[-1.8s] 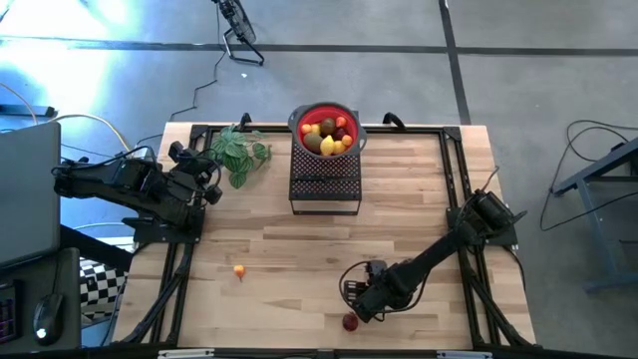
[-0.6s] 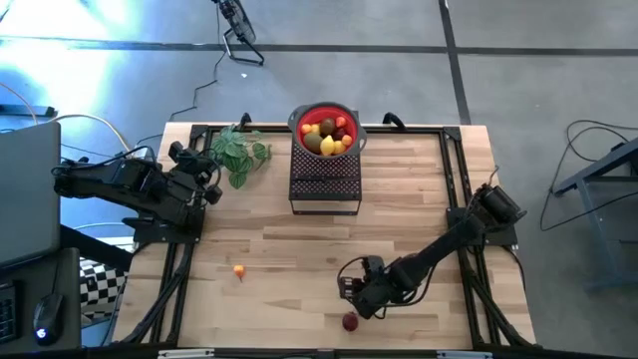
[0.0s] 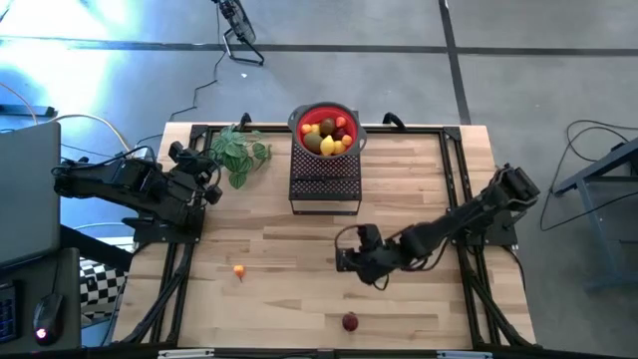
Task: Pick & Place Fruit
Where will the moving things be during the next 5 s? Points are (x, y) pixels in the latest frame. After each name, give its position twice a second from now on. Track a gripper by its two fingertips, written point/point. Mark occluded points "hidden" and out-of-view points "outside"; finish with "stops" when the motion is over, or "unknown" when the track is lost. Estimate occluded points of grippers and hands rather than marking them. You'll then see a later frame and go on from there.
orange-red cherry: hidden (320, 211) hidden hidden (314, 107) (308, 113) (311, 117) (313, 120) (314, 123) (315, 126) (316, 128)
robot's right gripper: (339, 261)/(346, 261) (316, 216)/(321, 215) (307, 165)/(311, 164) (310, 130)/(312, 129) (312, 104)/(316, 101) (302, 117)/(308, 113) (310, 121)/(315, 116) (309, 124)/(314, 118) (308, 125)/(316, 117) (309, 119)/(317, 109) (309, 143)/(315, 135)

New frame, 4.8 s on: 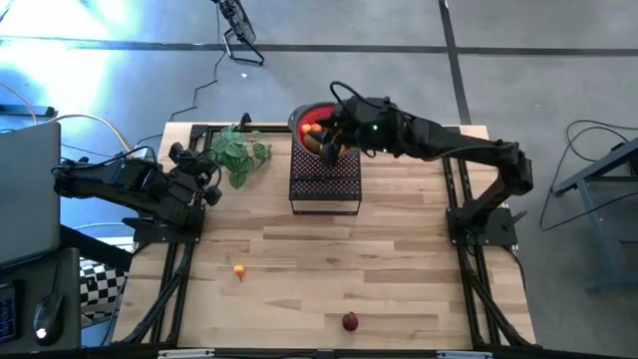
robot's left gripper: (221, 163)/(221, 163) (226, 180)/(226, 180) (227, 188)/(227, 188) (228, 195)/(228, 195) (229, 190)/(229, 190) (239, 200)/(239, 200) (241, 223)/(241, 223) (241, 244)/(241, 244) (236, 260)/(236, 260) (231, 260)/(231, 260) (223, 254)/(229, 259)
robot's right gripper: (309, 131)/(315, 122) (313, 162)/(318, 157) (322, 189)/(323, 188) (340, 210)/(340, 210) (348, 218)/(348, 218) (348, 217)/(348, 216) (348, 215)/(348, 215) (347, 210)/(347, 210) stops

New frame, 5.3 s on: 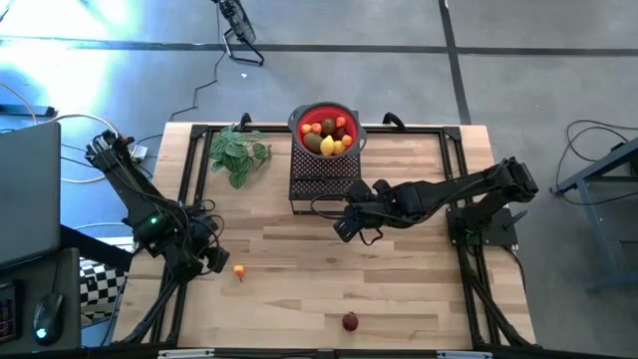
robot's left gripper: (212, 254)/(225, 261) (211, 257)/(226, 262) (215, 261)/(231, 267) (225, 265)/(240, 271) (227, 268)/(242, 274) (229, 269)/(244, 275) (231, 270)/(247, 276) stops

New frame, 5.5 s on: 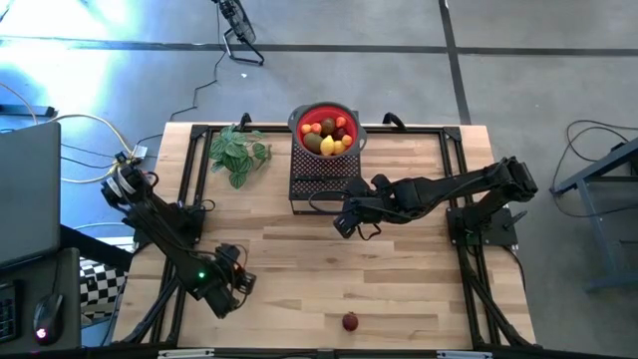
yellow-orange cherry: (237, 266) hidden (250, 242) (261, 212) (277, 176) (288, 144) (308, 120) (314, 109) (316, 109) (319, 112) hidden
robot's left gripper: (234, 272)/(242, 275) (234, 261)/(242, 264) (248, 248)/(253, 251) (261, 214)/(264, 219) (279, 178)/(283, 182) (289, 146)/(291, 151) (307, 122)/(311, 127) (314, 107)/(320, 113) (313, 108)/(319, 114) (317, 111)/(323, 118) (316, 109)/(326, 121)
robot's right gripper: (346, 203)/(346, 203) (346, 204)/(346, 204) (347, 205)/(347, 205) (355, 204)/(355, 204) (368, 185)/(368, 185) (374, 175)/(374, 175) stops

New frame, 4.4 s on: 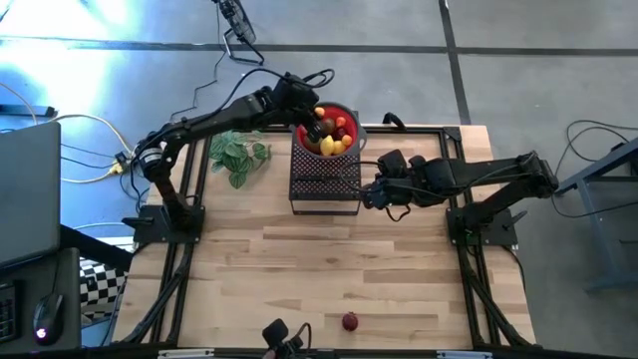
robot's left gripper: (317, 110)/(322, 116) (316, 108)/(325, 120) (312, 103)/(321, 114) (311, 126)/(315, 133) (305, 159)/(305, 159) (305, 211)/(305, 211) (272, 229)/(272, 229) (260, 243)/(260, 243) stops
robot's right gripper: (377, 175)/(377, 175) (377, 175)/(377, 175) (377, 176)/(377, 176) (376, 182)/(377, 182) (376, 197)/(376, 197) (370, 218)/(370, 217) (341, 241)/(341, 241) (327, 294)/(327, 294) (337, 320)/(337, 320) (347, 326)/(347, 326) (347, 326)/(355, 322)

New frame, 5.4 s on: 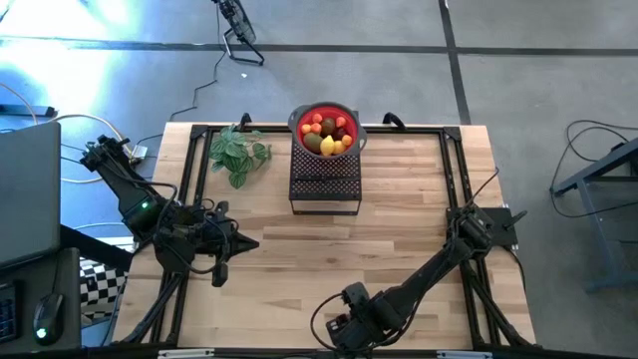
dark red round fruit: hidden hidden (330, 304) (332, 290) hidden hidden hidden hidden hidden hidden hidden
robot's right gripper: (346, 326)/(362, 319) (342, 328)/(358, 322) (337, 324)/(353, 318) (321, 327)/(334, 317) (346, 315)/(358, 307) (346, 315)/(356, 304) (350, 323)/(355, 309) (358, 316)/(361, 294) (360, 307)/(364, 287) (370, 277)/(384, 262) (378, 290)/(389, 272)

